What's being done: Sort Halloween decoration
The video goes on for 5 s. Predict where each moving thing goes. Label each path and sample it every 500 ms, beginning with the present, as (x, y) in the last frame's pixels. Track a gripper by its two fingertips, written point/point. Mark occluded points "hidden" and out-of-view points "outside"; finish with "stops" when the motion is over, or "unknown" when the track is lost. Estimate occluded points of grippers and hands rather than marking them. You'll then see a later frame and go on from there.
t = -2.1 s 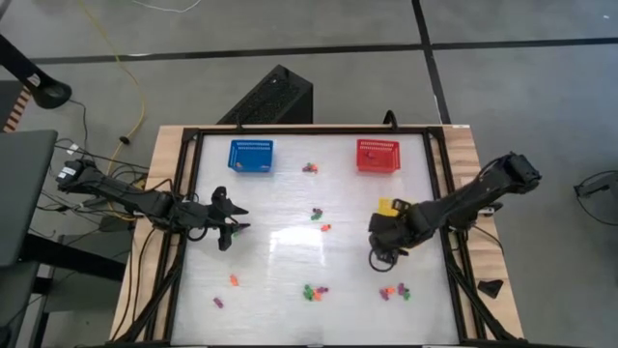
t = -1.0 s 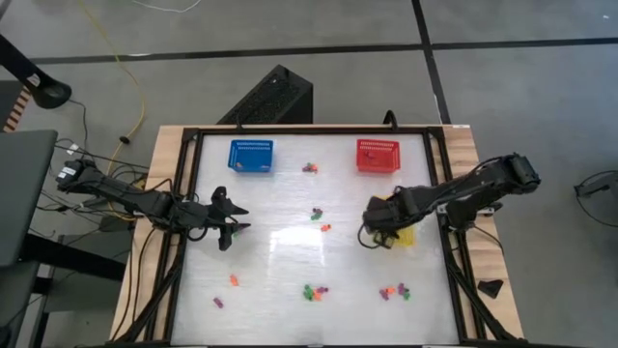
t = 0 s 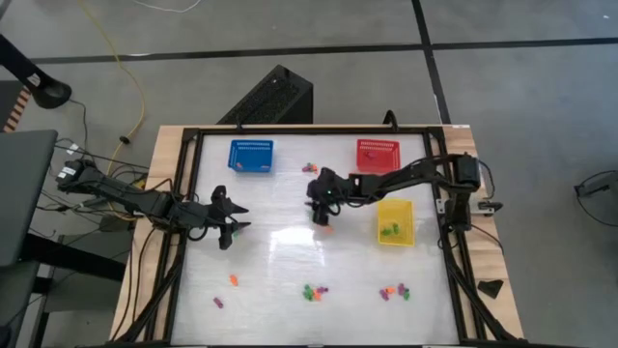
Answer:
robot's left gripper: (249, 211)/(251, 222) (249, 211)/(251, 222) (249, 211)/(250, 222) (249, 211)/(250, 222) (249, 211)/(250, 222) (249, 211)/(250, 222) (249, 211)/(251, 222) (249, 211)/(251, 222) (249, 209)/(251, 220) (247, 211)/(250, 222) (227, 217)/(230, 227)
robot's right gripper: (305, 201)/(307, 191) (304, 175)/(306, 166) (306, 169)/(307, 162) (308, 166)/(308, 165) (315, 190)/(315, 190) (358, 230)/(358, 229) (385, 223)/(385, 222) (386, 217)/(388, 214) (338, 215)/(340, 207) (308, 229)/(310, 217) (305, 240)/(306, 227)

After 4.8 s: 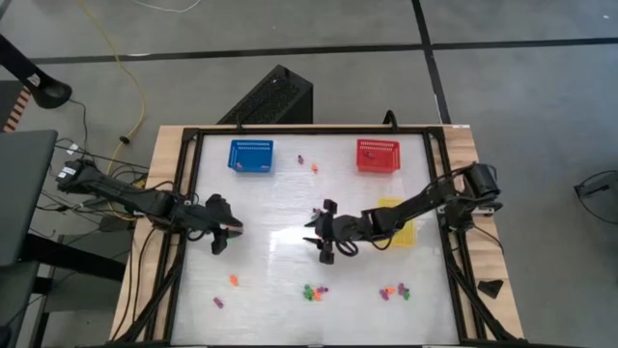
robot's left gripper: (239, 223)/(241, 233) (225, 216)/(229, 226) (230, 218)/(232, 228) (228, 223)/(231, 233) (234, 218)/(234, 229) (237, 220)/(237, 231) (239, 216)/(234, 226) (239, 218)/(234, 229) (238, 219)/(233, 229) (234, 227)/(233, 229) (241, 217)/(241, 218)
robot's right gripper: (303, 236)/(304, 224) (320, 237)/(320, 225) (324, 240)/(324, 227) (325, 240)/(325, 227) stops

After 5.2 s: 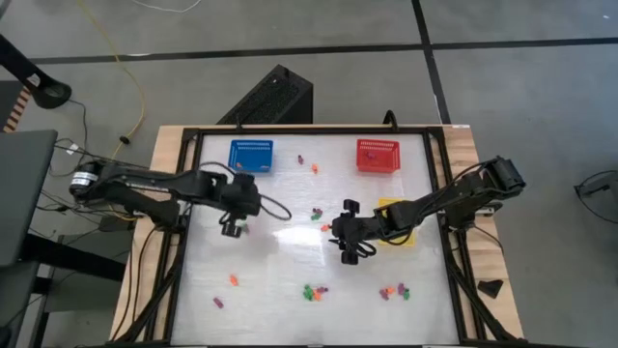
small green decoration: (309, 289) (309, 289) (309, 289) (309, 289) (309, 289) (309, 289) (309, 289) (309, 289) hidden hidden (332, 253)
robot's left gripper: (253, 208)/(253, 209) (251, 153)/(251, 155) (243, 144)/(247, 150) (254, 166)/(259, 172) (283, 240)/(279, 250) (311, 281)/(305, 290) (313, 283)/(306, 292) (311, 283)/(307, 289) (311, 288)/(308, 292) (307, 284)/(306, 284) (334, 248)/(333, 249)
robot's right gripper: (329, 240)/(330, 228) (320, 237)/(322, 225) (321, 238)/(322, 225) (321, 238)/(322, 225) (323, 238)/(324, 225) (331, 241)/(332, 229) (332, 241)/(333, 229) (332, 241)/(333, 228) (331, 241)/(333, 229) (334, 240)/(335, 228) (349, 228)/(352, 215)

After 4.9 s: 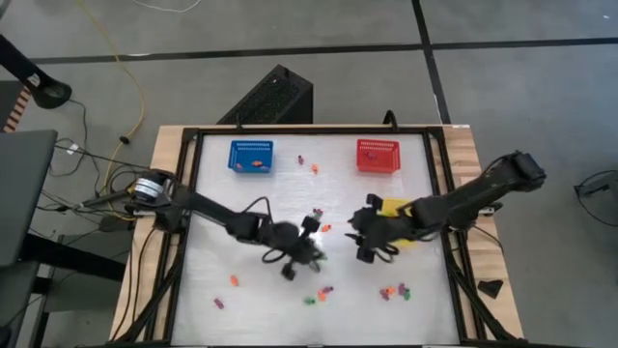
small green decoration: (323, 259) (372, 227) (390, 224) (391, 218) stops
robot's left gripper: (324, 254)/(323, 255) (371, 228)/(371, 230) (386, 223)/(386, 228) (358, 205)/(356, 217) (271, 190)/(272, 200) (265, 228)/(266, 238) (263, 233)/(263, 242) stops
robot's right gripper: (345, 233)/(348, 221) (360, 223)/(366, 210) (367, 228)/(372, 214) (368, 229)/(373, 215) (361, 231)/(366, 218) (329, 213)/(335, 202) (306, 172)/(314, 165) (312, 168)/(320, 162) (308, 167)/(316, 163) (308, 170)/(317, 166) (311, 175)/(316, 172)

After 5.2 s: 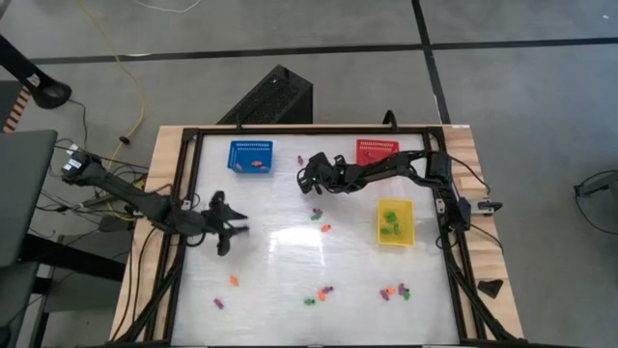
small orange decoration: hidden (289, 178) (255, 163) stops
small purple decoration: (245, 228) (245, 228) (245, 228) (245, 228) (245, 228) (245, 228) (246, 230) (246, 232) (246, 233) (244, 237) (252, 240)
robot's left gripper: (248, 218)/(249, 227) (238, 206)/(241, 215) (236, 203)/(239, 212) (236, 203)/(239, 211) (238, 203)/(241, 212) stops
robot's right gripper: (312, 176)/(315, 175) (289, 180)/(291, 178) (258, 165)/(259, 163) (252, 161)/(259, 154) (283, 191)/(286, 181) (295, 217)/(297, 206) (244, 229)/(246, 218) (243, 231)/(246, 221) (247, 241)/(250, 230) (246, 239)/(247, 232) (250, 250)/(250, 250)

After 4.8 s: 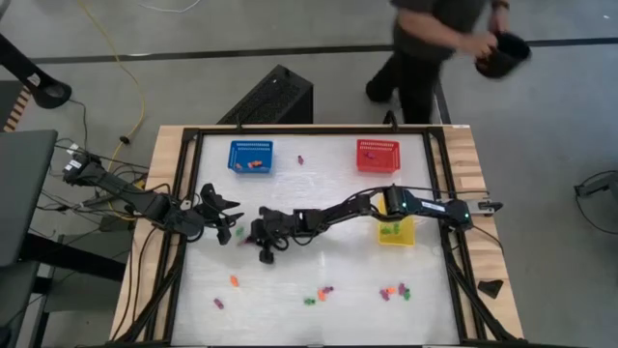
small purple decoration: (242, 243) (267, 236) hidden hidden hidden hidden hidden hidden hidden hidden hidden
robot's right gripper: (246, 244)/(246, 243) (270, 232)/(270, 232) (326, 189)/(326, 189) (372, 155)/(372, 155) (377, 155)/(379, 152) (377, 154)/(382, 149) (379, 153)/(388, 146) (392, 157)/(401, 151) (392, 160)/(401, 153) (399, 169)/(408, 162) (396, 166)/(405, 159)

